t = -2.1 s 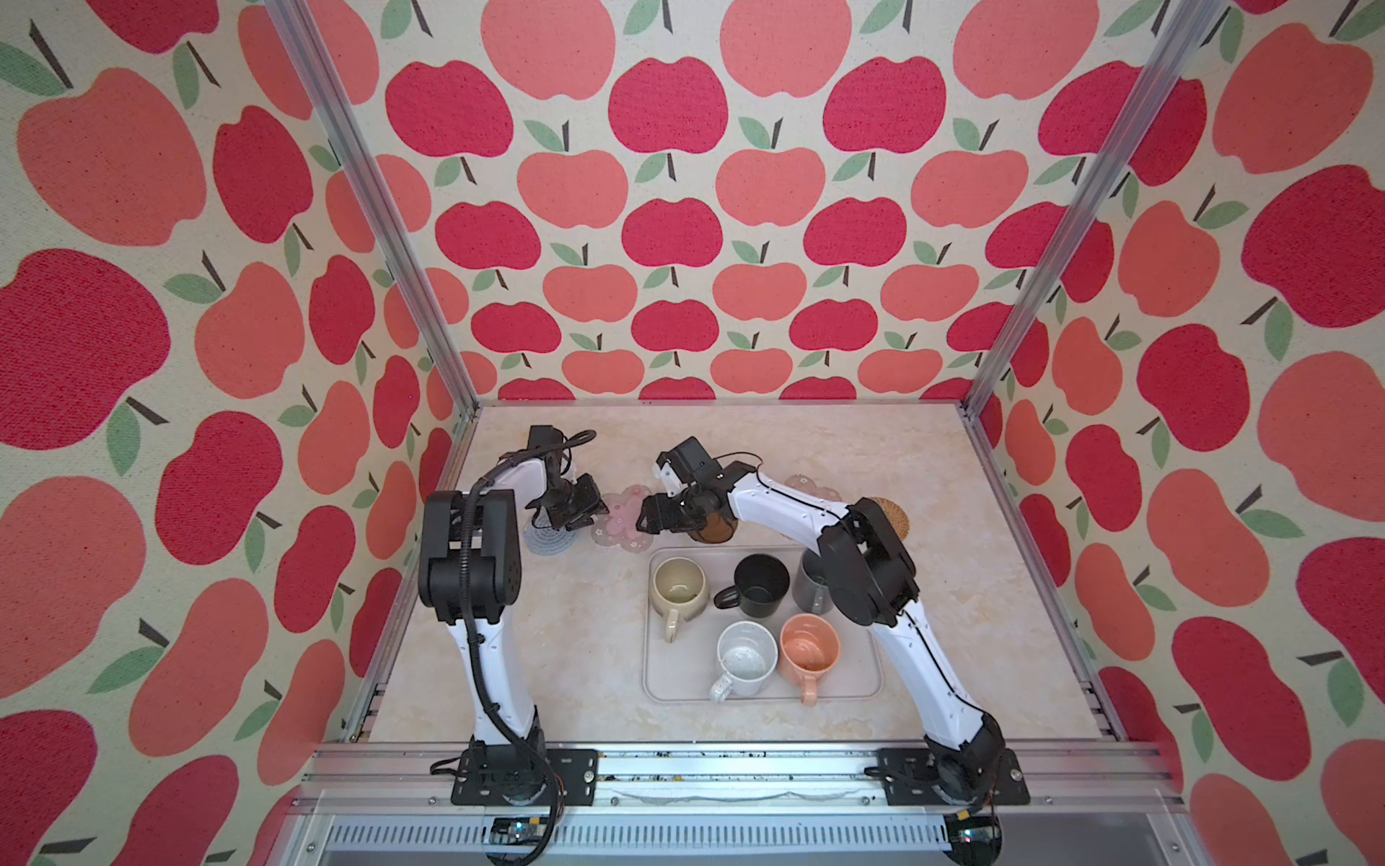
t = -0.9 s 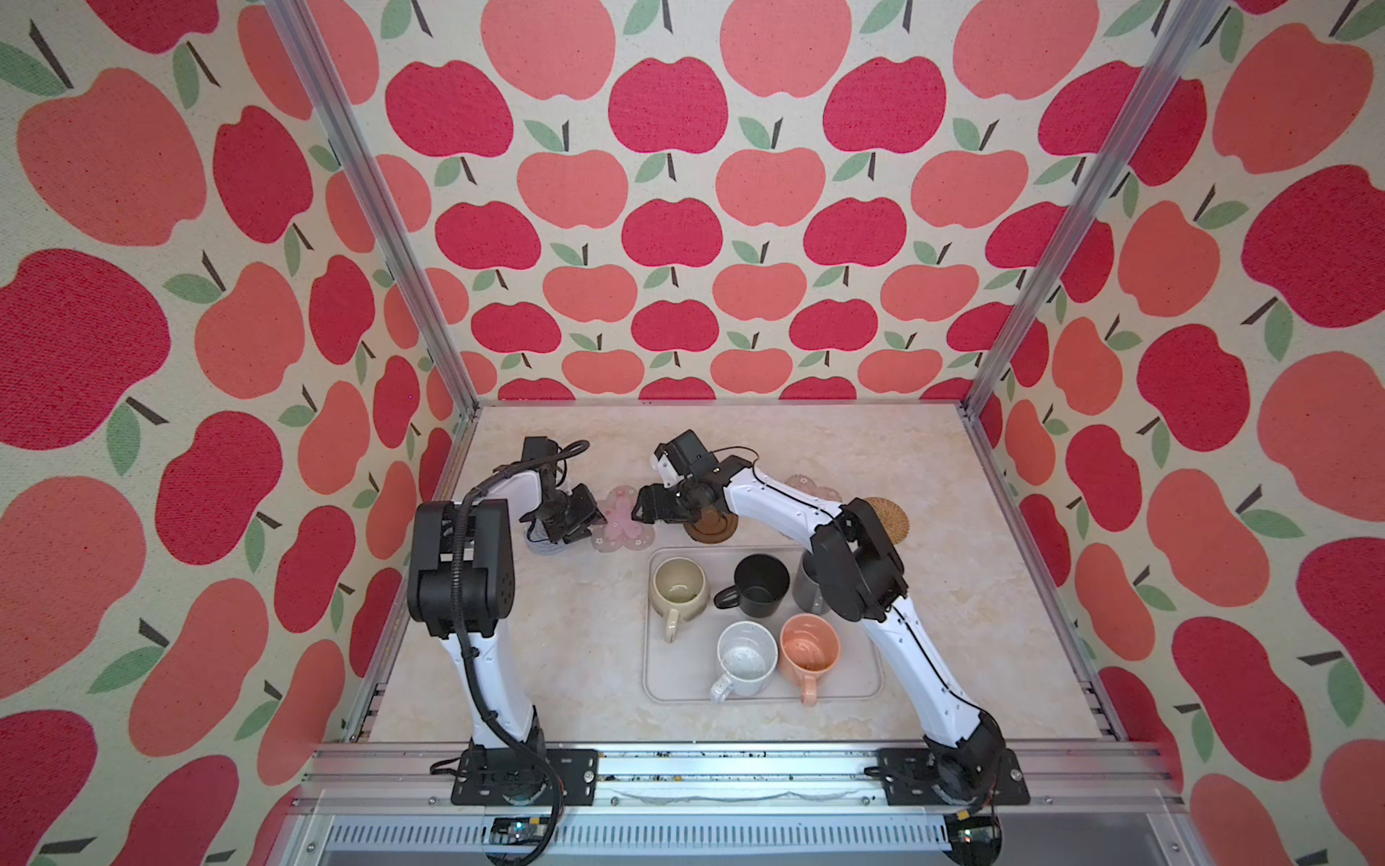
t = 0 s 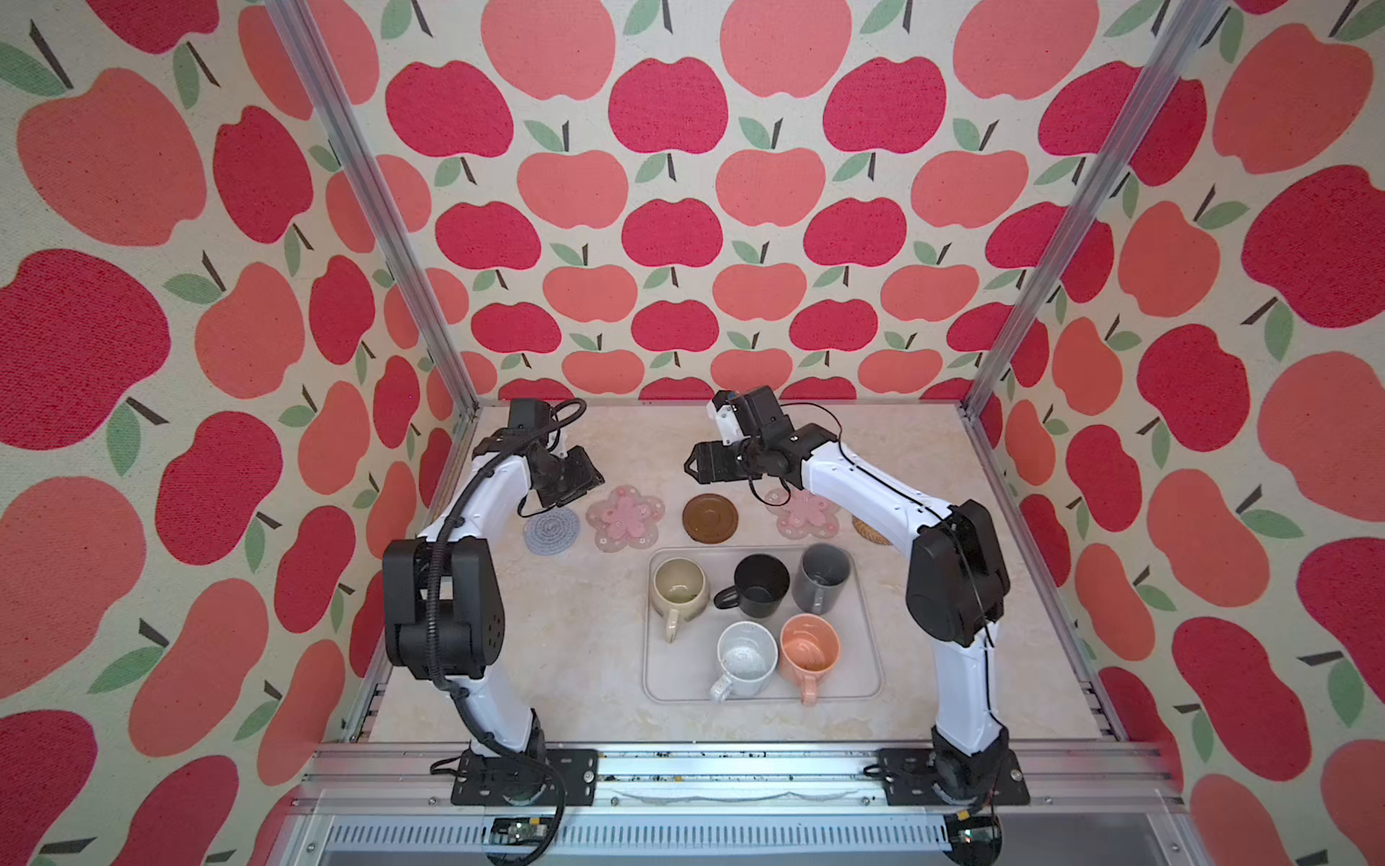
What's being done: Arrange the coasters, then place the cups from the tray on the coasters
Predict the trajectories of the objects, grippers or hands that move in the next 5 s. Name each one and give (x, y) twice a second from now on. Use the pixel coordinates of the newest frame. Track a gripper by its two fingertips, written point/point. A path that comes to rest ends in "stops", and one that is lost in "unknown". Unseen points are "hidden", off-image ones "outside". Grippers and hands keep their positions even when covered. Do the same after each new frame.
robot's left gripper: (586, 491)/(603, 480) (583, 496)/(601, 487) (588, 501)/(607, 493) (645, 490)/(657, 487) (689, 506)/(695, 505) (709, 521)/(715, 520) (711, 519)/(717, 518) (712, 507)/(719, 506) (712, 507)/(720, 506) (675, 492)/(691, 488) (617, 549)/(638, 544)
robot's right gripper: (685, 469)/(716, 467) (740, 481)/(774, 477) (793, 466)/(830, 466) (813, 487)/(850, 489) (829, 492)/(866, 497) (812, 491)/(846, 495) stops

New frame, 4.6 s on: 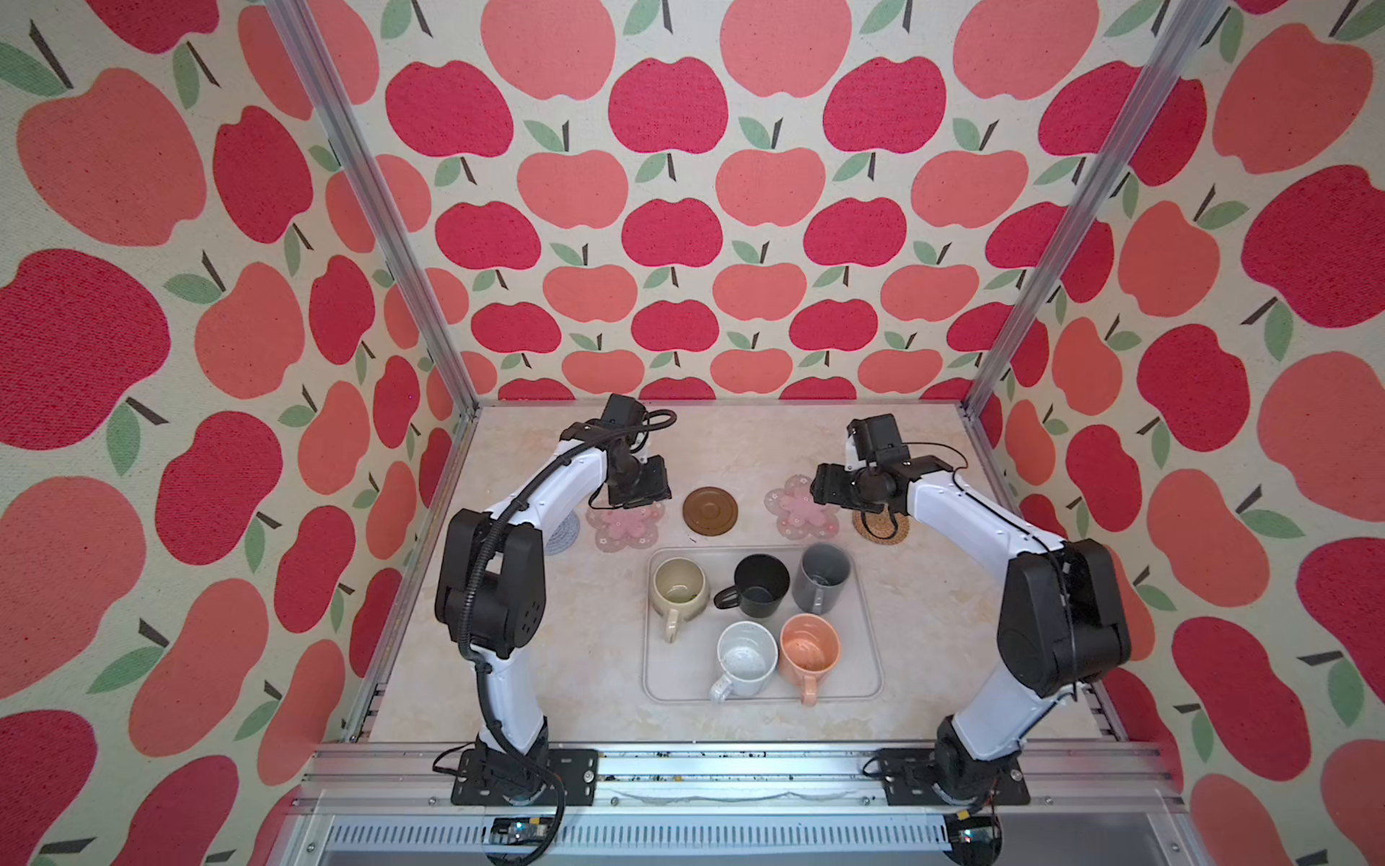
robot's left gripper: (653, 502)/(670, 497) (614, 557)/(636, 552) (611, 564)/(632, 559) (607, 560)/(627, 554) (604, 554)/(624, 548) (603, 551)/(623, 546) (588, 551)/(608, 545) (567, 537)/(588, 531) (545, 545)/(554, 541) (548, 534)/(555, 530) (538, 530)/(545, 526)

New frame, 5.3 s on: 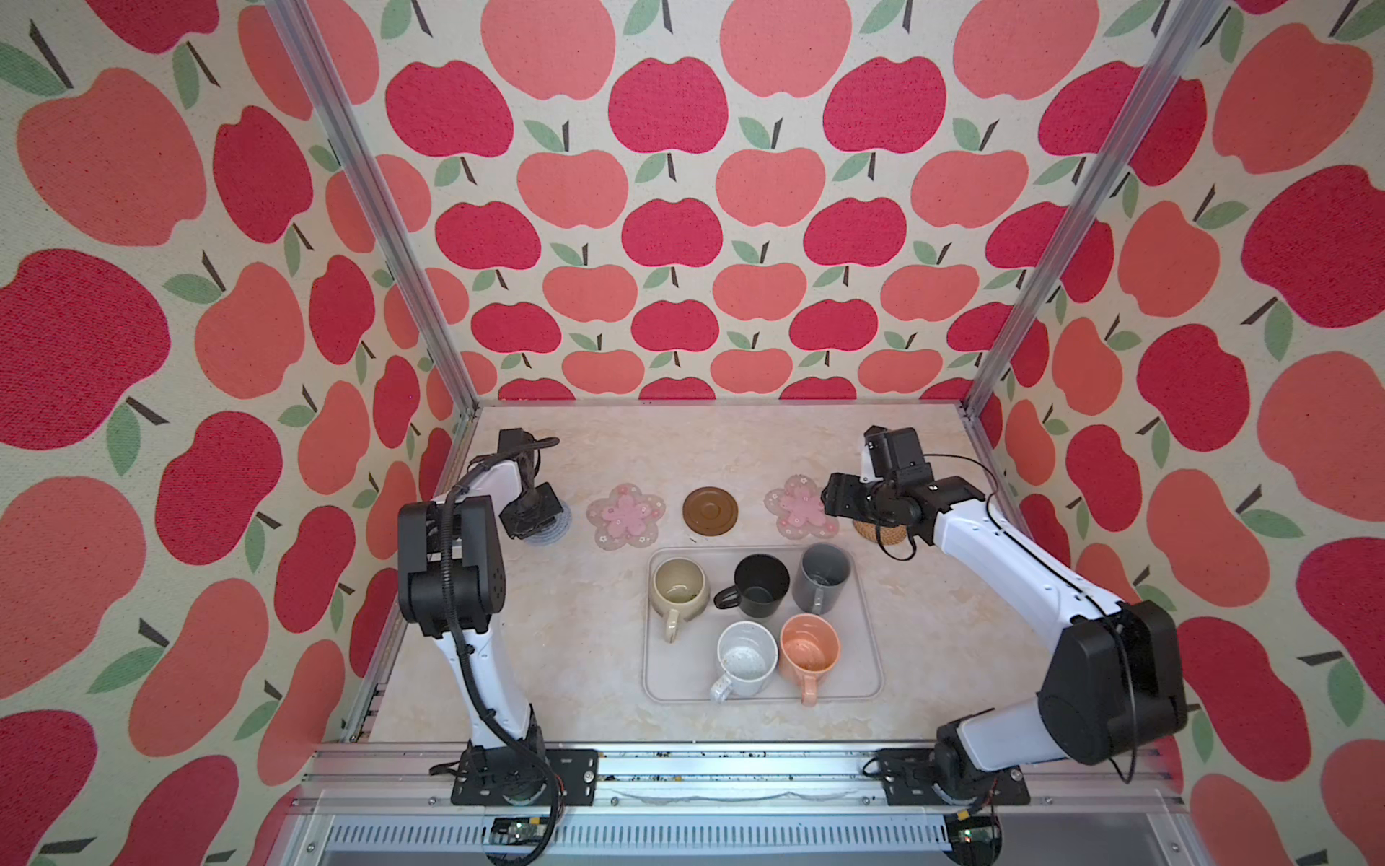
robot's left gripper: (542, 530)/(549, 526) (540, 530)/(554, 523) (540, 496)/(560, 489) (537, 503)/(559, 497) (551, 510)/(572, 504) (555, 512)/(576, 505) (560, 511)/(581, 504) (571, 506)/(590, 499) stops
robot's right gripper: (822, 496)/(859, 504) (824, 496)/(860, 504) (832, 502)/(871, 510) (826, 543)/(869, 545) (812, 582)/(854, 583) (806, 589)/(847, 591) (803, 600)/(843, 601) (820, 604)/(853, 606) stops

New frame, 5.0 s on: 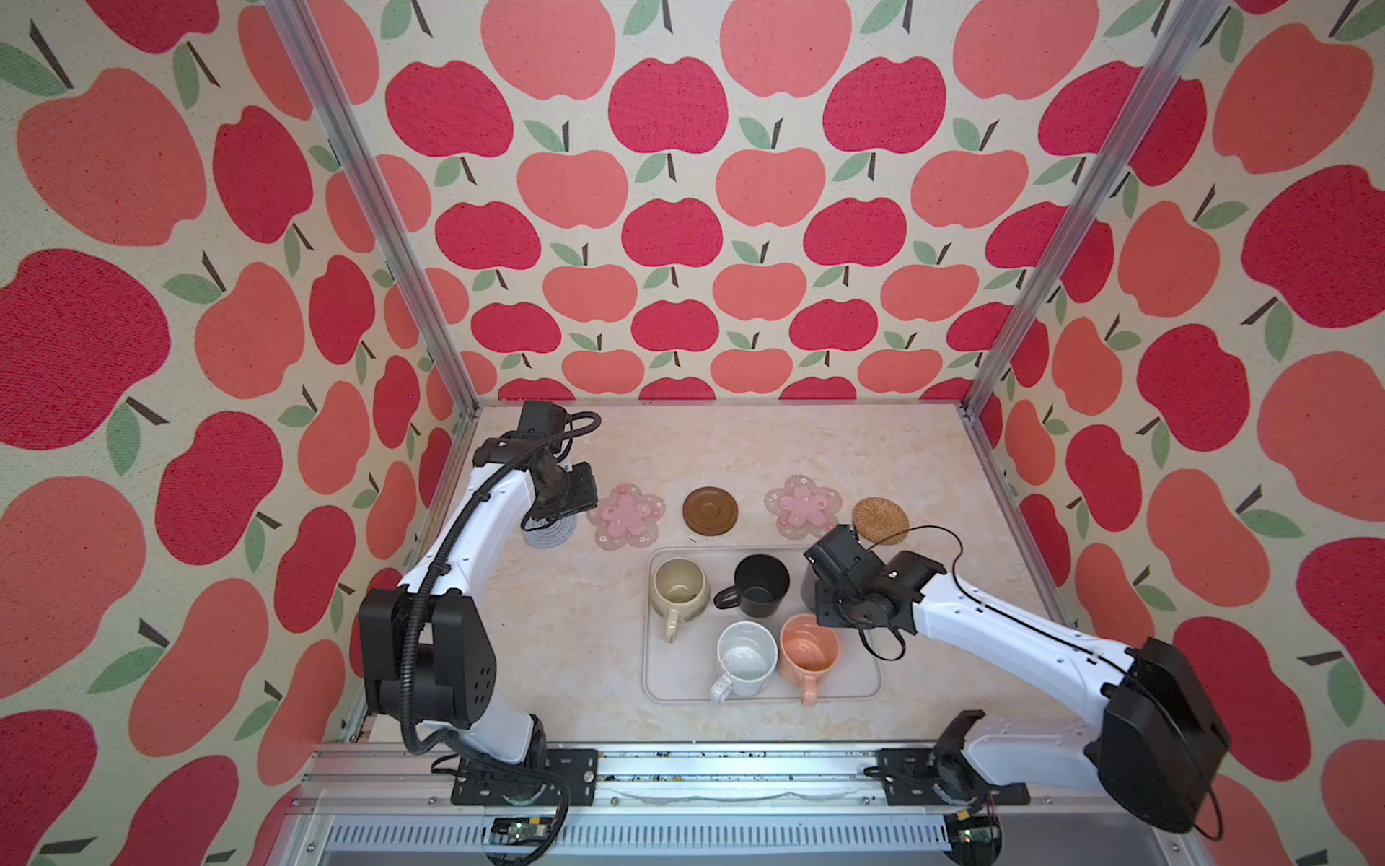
grey mug: (827, 578) (827, 576) (833, 573) (855, 568) (892, 546) (911, 509) (894, 502) stops
robot's right gripper: (825, 607)/(843, 608) (828, 603)/(841, 604) (831, 604)/(839, 604) (854, 598)/(862, 598) (892, 569)/(900, 570) (908, 533)/(916, 534) (892, 526)/(900, 526) stops

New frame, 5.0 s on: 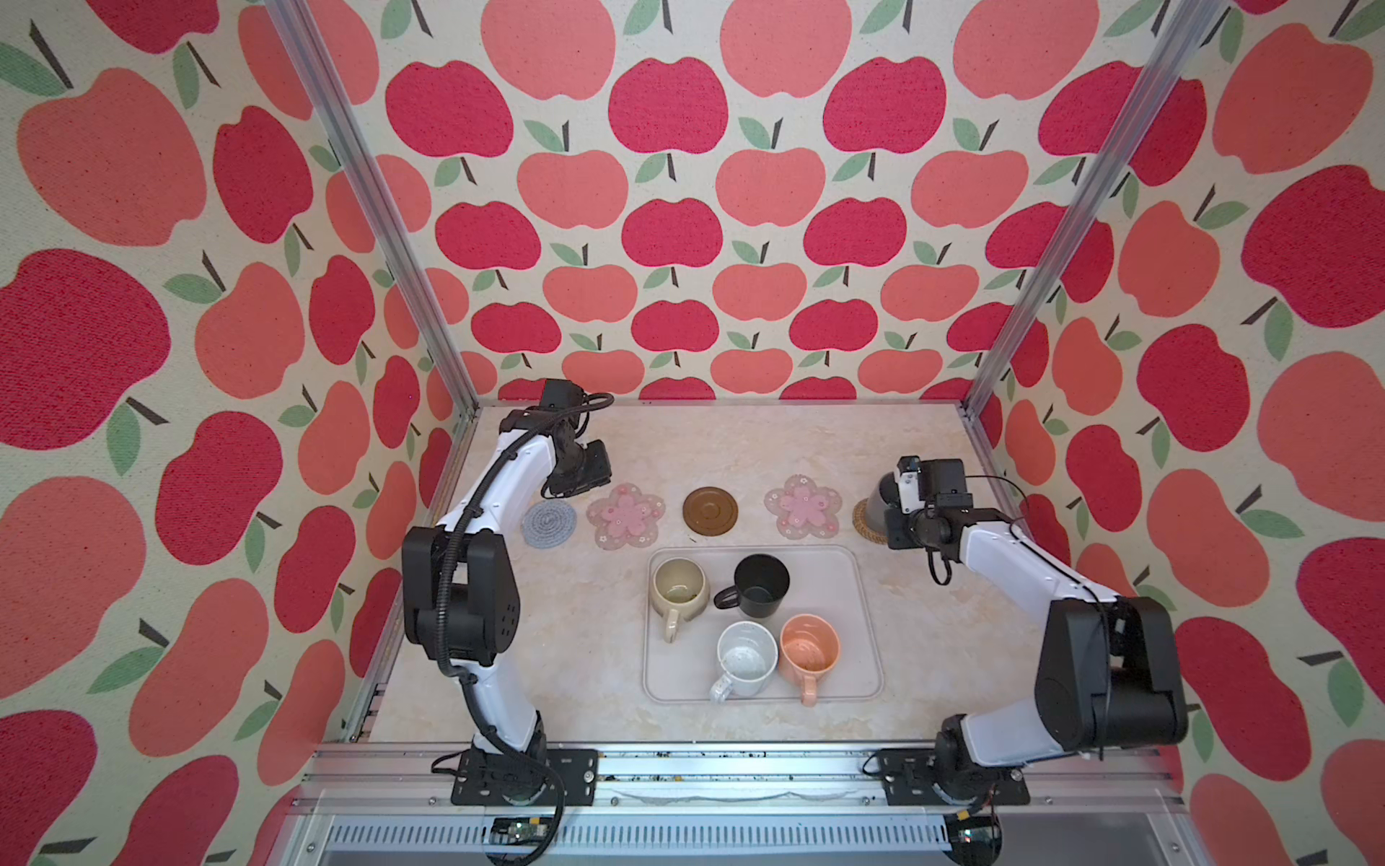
robot's left gripper: (590, 487)/(608, 480) (591, 488)/(609, 481) (593, 489)/(611, 483) (591, 494)/(610, 487) (586, 507)/(606, 500) (589, 536)/(610, 531) (599, 568)/(622, 566) (631, 610)/(654, 607) (653, 630)/(676, 629) (662, 629)/(685, 629) (669, 624)/(683, 624)
robot's right gripper: (894, 526)/(901, 525) (894, 527)/(901, 527) (887, 522)/(905, 521) (890, 518)/(912, 517) (901, 517)/(926, 520) (900, 524)/(925, 528) (898, 540)/(924, 544) (884, 547)/(911, 550) stops

